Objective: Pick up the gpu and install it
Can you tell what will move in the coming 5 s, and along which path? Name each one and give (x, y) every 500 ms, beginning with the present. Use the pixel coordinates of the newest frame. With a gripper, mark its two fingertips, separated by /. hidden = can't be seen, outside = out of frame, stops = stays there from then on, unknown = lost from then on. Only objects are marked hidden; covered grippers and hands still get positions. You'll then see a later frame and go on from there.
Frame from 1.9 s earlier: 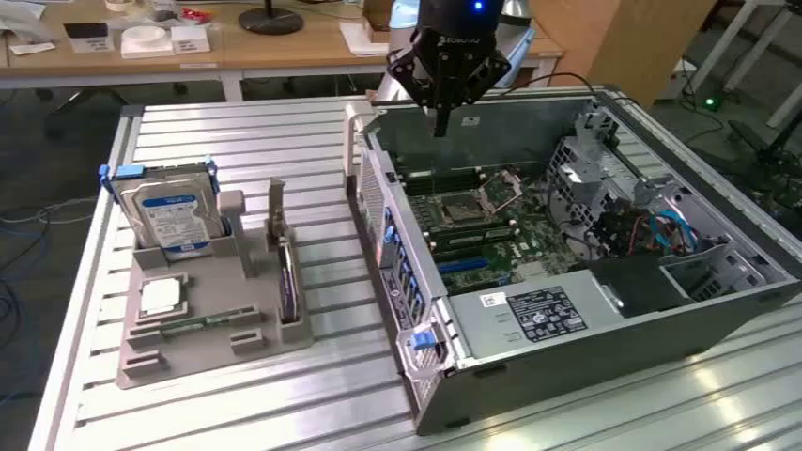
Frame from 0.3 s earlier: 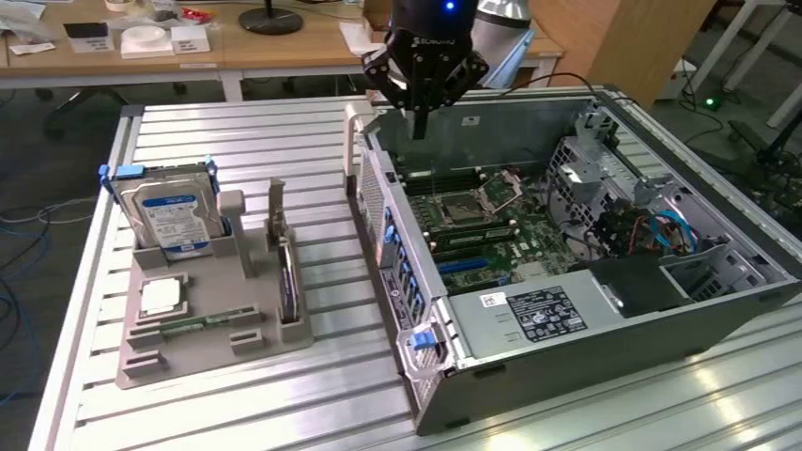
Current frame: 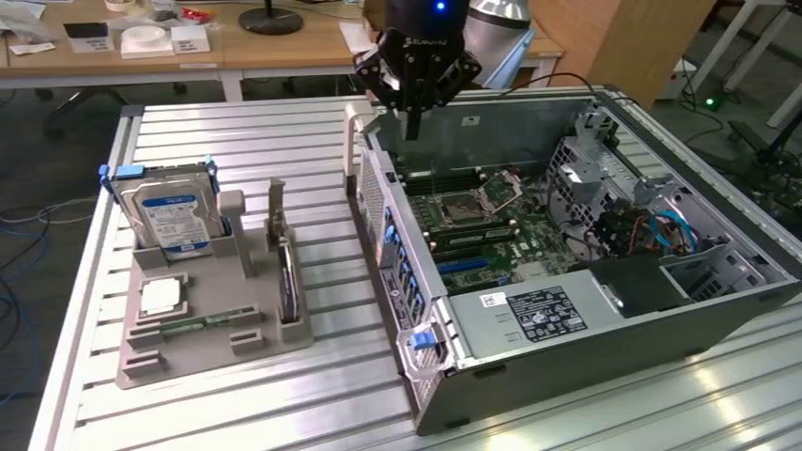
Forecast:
gripper: (408, 135)/(407, 135) (399, 136)/(398, 136) (391, 137)/(391, 137) (386, 139)/(385, 139) (383, 142)/(382, 142) (379, 146)/(378, 146) (371, 150)/(371, 150) (362, 154)/(362, 154) (353, 158)/(352, 158) (343, 162)/(343, 162) (332, 165)/(331, 165)

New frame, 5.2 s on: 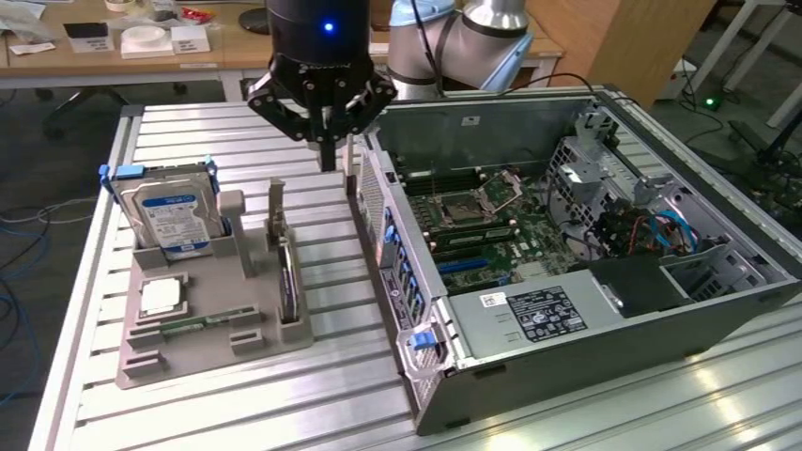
gripper: (326, 165)/(325, 165) (312, 167)/(311, 167) (300, 169)/(300, 169) (288, 171)/(287, 171) (275, 173)/(274, 173) (264, 175)/(263, 175) (263, 175)/(263, 176) (263, 175)/(263, 176) (267, 175)/(259, 176) (277, 174)/(249, 177) (286, 171)/(239, 177)

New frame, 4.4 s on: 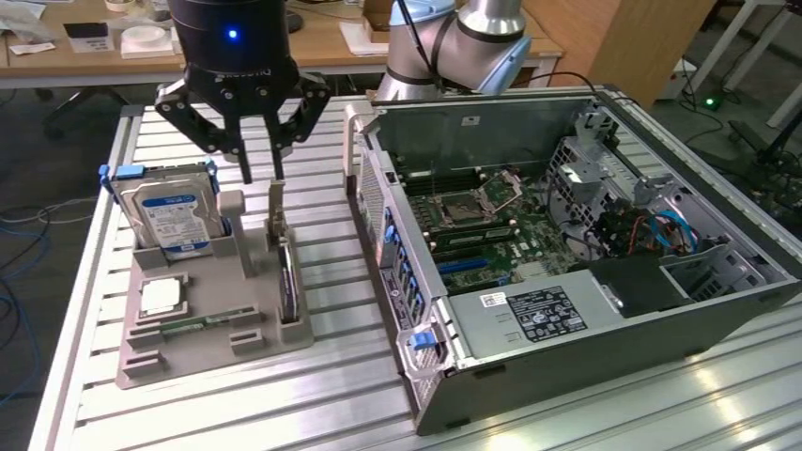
gripper: (274, 174)/(252, 177) (283, 172)/(242, 177) (292, 170)/(232, 177) (294, 173)/(231, 180) (295, 180)/(233, 187) (296, 184)/(234, 192) (296, 189)/(235, 198) (297, 196)/(237, 204) (297, 202)/(238, 211) (298, 208)/(239, 217) (298, 213)/(241, 223)

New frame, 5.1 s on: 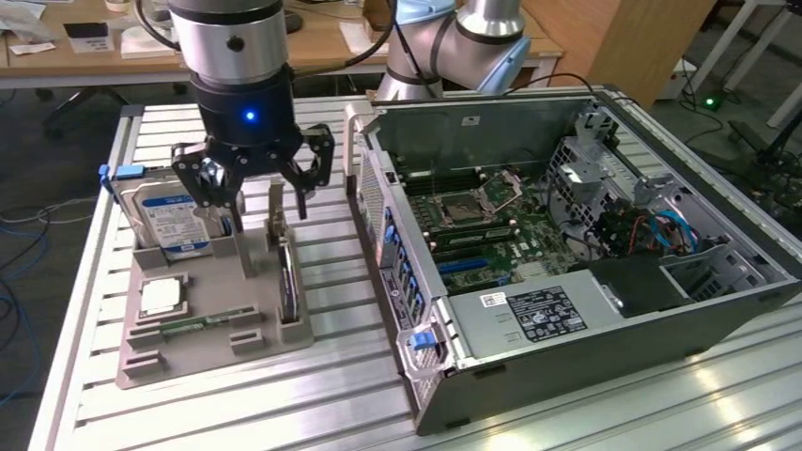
gripper: (298, 214)/(241, 224) (299, 219)/(242, 230) (299, 224)/(243, 234) (299, 228)/(244, 238) (302, 232)/(247, 242) (303, 236)/(249, 247) (304, 241)/(250, 252) (306, 248)/(254, 258) (308, 253)/(256, 263) (309, 259)/(257, 267) (309, 261)/(258, 269)

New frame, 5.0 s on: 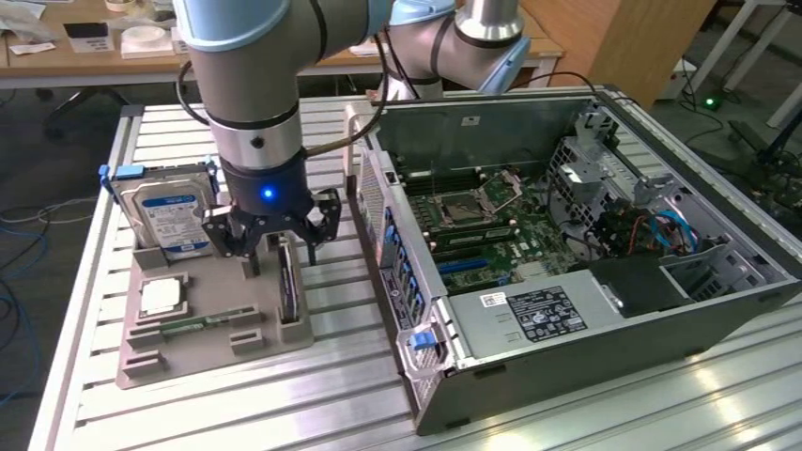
gripper: (309, 261)/(258, 269) (308, 262)/(258, 270) (307, 265)/(258, 273) (308, 269)/(259, 277) (308, 274)/(260, 282) (308, 274)/(260, 282) (305, 276)/(264, 283) (299, 278)/(271, 283) (292, 280)/(278, 282) stops

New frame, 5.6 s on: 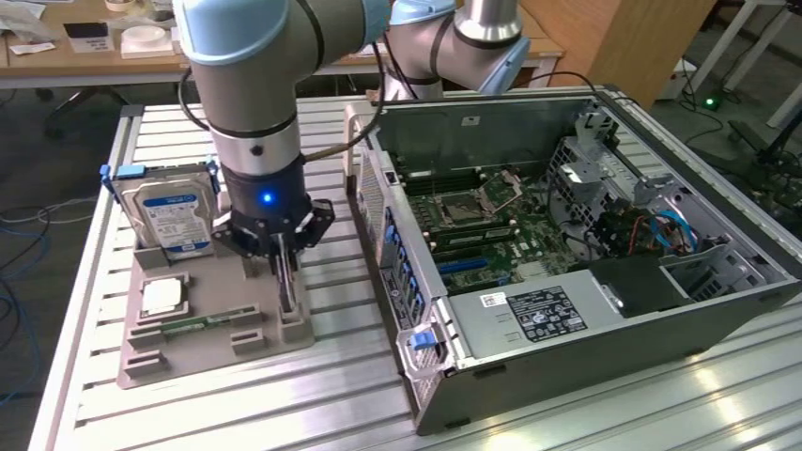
graphics card with metal bracket: (281, 248) (278, 236) (276, 224) (274, 213) (273, 209) (273, 209) (273, 208) (273, 206) (272, 204) stops
gripper: (291, 267)/(276, 270) (289, 257)/(274, 259) (287, 244)/(271, 247) (286, 232)/(269, 234) (286, 228)/(269, 230) (285, 228)/(269, 230) (285, 228)/(269, 230) (285, 226)/(268, 228) (285, 223)/(268, 226) (284, 220)/(267, 223) (284, 217)/(267, 219)

